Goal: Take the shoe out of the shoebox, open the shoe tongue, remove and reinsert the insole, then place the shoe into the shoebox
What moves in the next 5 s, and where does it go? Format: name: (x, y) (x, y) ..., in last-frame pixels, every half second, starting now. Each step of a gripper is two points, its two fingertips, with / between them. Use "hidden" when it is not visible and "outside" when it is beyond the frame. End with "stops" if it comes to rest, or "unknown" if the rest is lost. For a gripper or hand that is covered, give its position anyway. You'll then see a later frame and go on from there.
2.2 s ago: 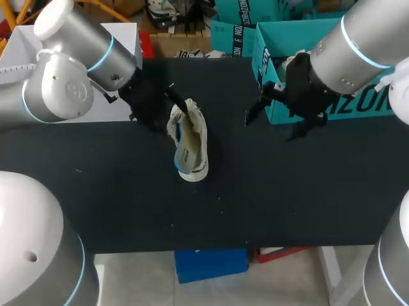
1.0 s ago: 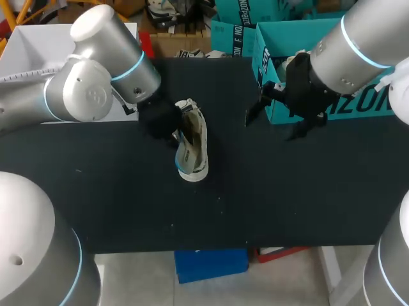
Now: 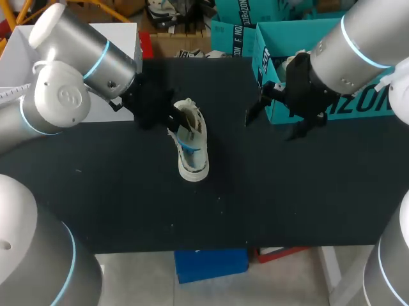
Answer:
white insole with blue underside: (189, 130) (184, 128) (177, 128) (181, 131) (190, 129) (196, 131) (200, 134) (200, 131) (200, 129) stops
robot's left gripper: (193, 127)/(192, 128) (186, 123)/(185, 124) (176, 131)/(175, 132) (179, 134)/(179, 135) (189, 133)/(189, 134) (195, 134)/(195, 135) (201, 138)/(201, 139) stops
robot's right gripper: (248, 122)/(282, 136) (245, 106)/(277, 121) (246, 96)/(270, 118) (245, 92)/(262, 117) (242, 98)/(253, 124) (229, 101)/(235, 126) (208, 101)/(214, 125) (202, 113)/(209, 134) (209, 123)/(211, 130) (210, 127)/(210, 127) (209, 127)/(210, 127)

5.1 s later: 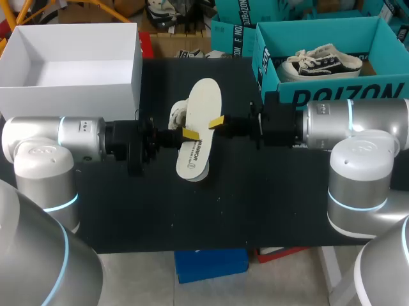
white insole with blue underside: (200, 128) (199, 128) (199, 128) (199, 128) (199, 128) (199, 129) (197, 132) (184, 147) (178, 154) (182, 155) (185, 156)
robot's left gripper: (200, 137)/(200, 138) (196, 127)/(196, 141) (177, 108)/(173, 132) (179, 102)/(179, 125) (188, 105)/(191, 118) (193, 113)/(193, 116) (192, 119)/(192, 120) (177, 136)/(177, 136) (171, 143)/(171, 143) (174, 143)/(174, 144) (181, 142)/(180, 143)
robot's right gripper: (209, 127)/(209, 127) (209, 126)/(209, 127) (209, 126)/(209, 127) (209, 126)/(209, 127) (209, 126)/(209, 127) (209, 126)/(209, 127) (212, 125)/(215, 135) (236, 133)/(248, 157) (265, 143)/(281, 171) (276, 145)/(294, 174) (271, 144)/(289, 174)

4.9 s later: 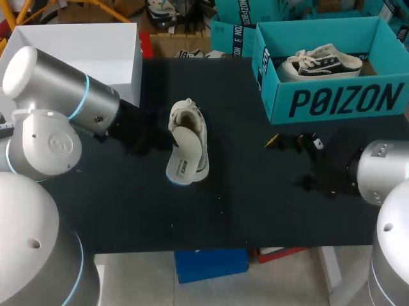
white insole with blue underside: (185, 156) (185, 156) (189, 151) (192, 146) (192, 142) (192, 138) (194, 138) (195, 138) stops
robot's left gripper: (179, 142)/(179, 143) (181, 144)/(180, 144) (188, 140)/(188, 141) (189, 133)/(189, 134) (190, 127)/(189, 128) (189, 122)/(188, 123) (190, 124)/(189, 124) (202, 122)/(192, 130) (196, 130)/(195, 131) (197, 133)/(196, 133) (194, 136)/(194, 137)

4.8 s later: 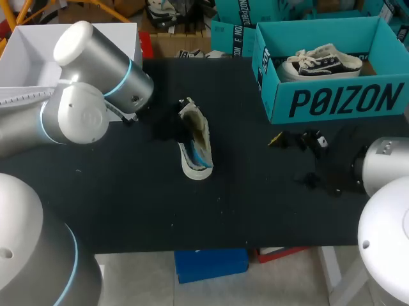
white insole with blue underside: (197, 139) (196, 138) (193, 135) (192, 131) (194, 133) (195, 134) (196, 135) (195, 133) (195, 132) (194, 134) (193, 136)
robot's left gripper: (195, 137)/(195, 138) (193, 133)/(192, 133) (188, 129)/(188, 129) (187, 124)/(187, 124) (198, 123)/(192, 130) (199, 133)/(194, 139) (196, 142)/(195, 143) (194, 138)/(193, 138) (191, 135)/(190, 135) (202, 132)/(192, 143) (206, 129)/(187, 151)

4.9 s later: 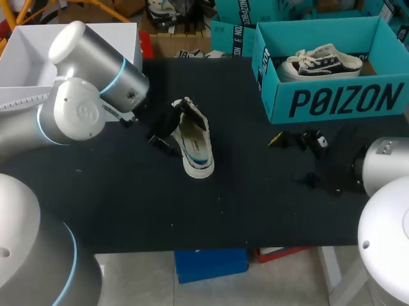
robot's left gripper: (206, 128)/(186, 151) (201, 140)/(194, 146) (195, 148)/(195, 148) (195, 156)/(195, 156) (200, 157)/(200, 157) (192, 144)/(190, 145) (188, 130)/(165, 144) (178, 111)/(157, 136) (181, 103)/(168, 125) (183, 103)/(182, 104) (193, 103)/(193, 103)

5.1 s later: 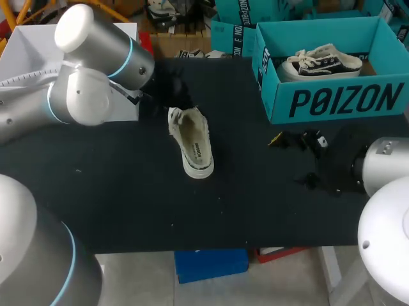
robot's left gripper: (194, 104)/(194, 104) (188, 107)/(187, 109) (192, 111)/(190, 115) (192, 118)/(191, 120) (189, 114)/(187, 117) (179, 111)/(170, 121) (172, 109)/(149, 128) (176, 122)/(150, 135) (183, 127)/(158, 137) (185, 133)/(159, 141) (185, 135)/(170, 140)

